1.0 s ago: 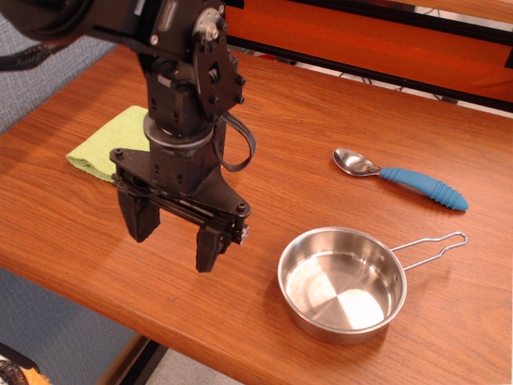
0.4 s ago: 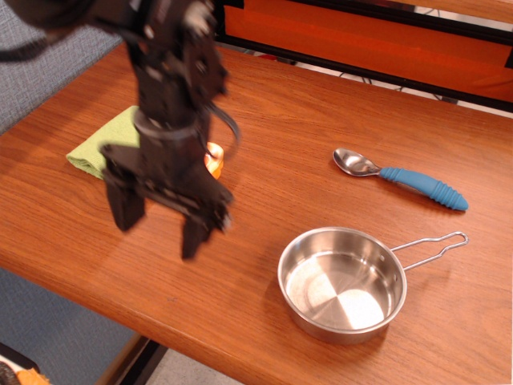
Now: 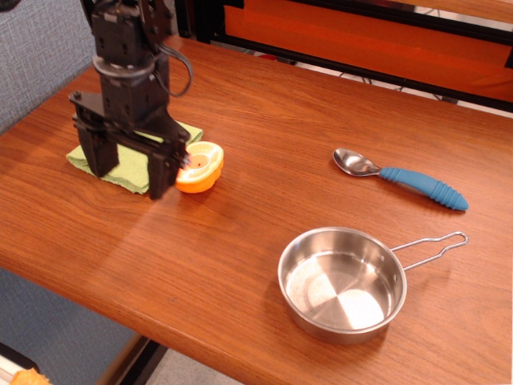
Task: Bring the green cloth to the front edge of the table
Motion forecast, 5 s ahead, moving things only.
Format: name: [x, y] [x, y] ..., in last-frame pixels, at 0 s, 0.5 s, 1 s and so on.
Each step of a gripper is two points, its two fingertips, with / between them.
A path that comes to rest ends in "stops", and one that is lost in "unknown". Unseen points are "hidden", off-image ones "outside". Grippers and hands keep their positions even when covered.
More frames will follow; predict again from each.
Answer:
green cloth: [134, 148] [134, 148] [134, 148] [133, 151] [121, 168] [97, 197] [90, 227] [115, 252] [146, 269] [156, 272] [156, 272]
black robot gripper: [100, 176]/[155, 198] [100, 154]/[148, 174] [99, 132]/[141, 150] [97, 143]/[140, 159] [86, 160]/[130, 176] [57, 188]/[107, 207] [48, 214]/[101, 235] [74, 233]/[125, 261] [104, 247]/[156, 276] [110, 232]/[168, 258] [127, 177]/[184, 199]

